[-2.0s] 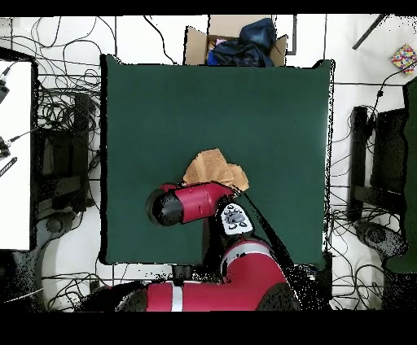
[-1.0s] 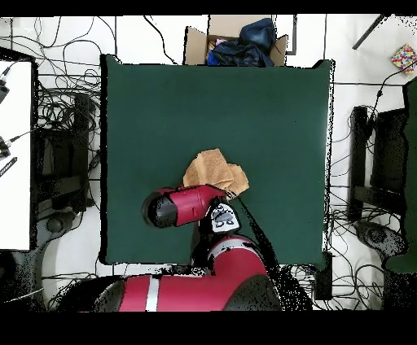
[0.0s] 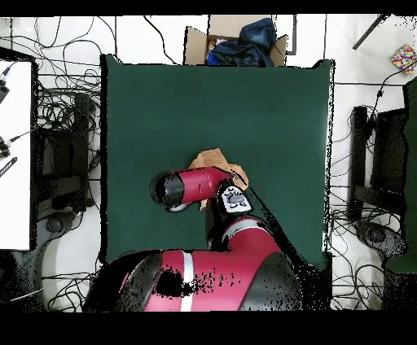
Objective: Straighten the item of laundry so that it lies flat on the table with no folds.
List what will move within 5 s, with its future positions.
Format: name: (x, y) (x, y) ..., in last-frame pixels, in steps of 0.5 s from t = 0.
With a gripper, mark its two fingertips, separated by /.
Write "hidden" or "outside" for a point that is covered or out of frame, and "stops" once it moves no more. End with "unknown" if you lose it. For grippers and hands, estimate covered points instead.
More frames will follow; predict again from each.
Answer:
tan towel: (214, 178) (216, 178) (223, 177) (228, 175) (229, 174) (229, 174) (231, 172) stops
gripper: (171, 195)/(182, 192) (175, 193)/(186, 190) (192, 185)/(203, 182) (198, 178)/(209, 176) (199, 178)/(210, 175) (197, 176)/(208, 173) (199, 173)/(210, 171) (199, 169)/(210, 167) (198, 168)/(210, 166) (197, 167)/(209, 165) (196, 164)/(207, 162)

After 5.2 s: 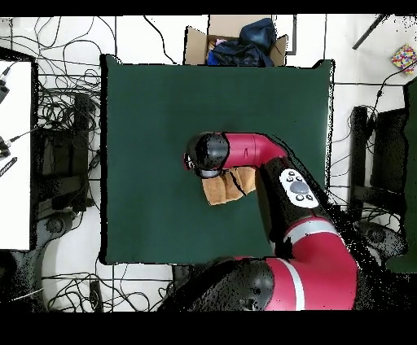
tan towel: (230, 170) (226, 170) (224, 171) (222, 170) (222, 169) (222, 167) (223, 165) (223, 165) (223, 164) (225, 161) (226, 160)
gripper: (193, 164)/(204, 162) (180, 167)/(191, 164) (176, 167)/(186, 164) (182, 162)/(182, 162) (182, 162)/(182, 162) (187, 152)/(187, 152) (184, 149)/(196, 146) (184, 148)/(196, 145) (185, 147)/(196, 144) (187, 142)/(198, 139) (190, 140)/(201, 138)

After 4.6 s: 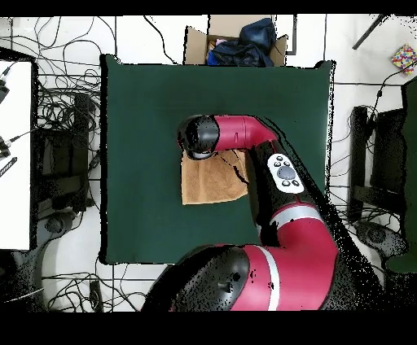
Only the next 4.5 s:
gripper: (188, 141)/(199, 139) (190, 139)/(202, 137) (191, 138)/(202, 136) (191, 138)/(202, 136) (188, 137)/(200, 135) (189, 136)/(200, 134) (189, 134)/(200, 131) (182, 134)/(193, 132) (163, 144)/(174, 141) (163, 146)/(174, 143)

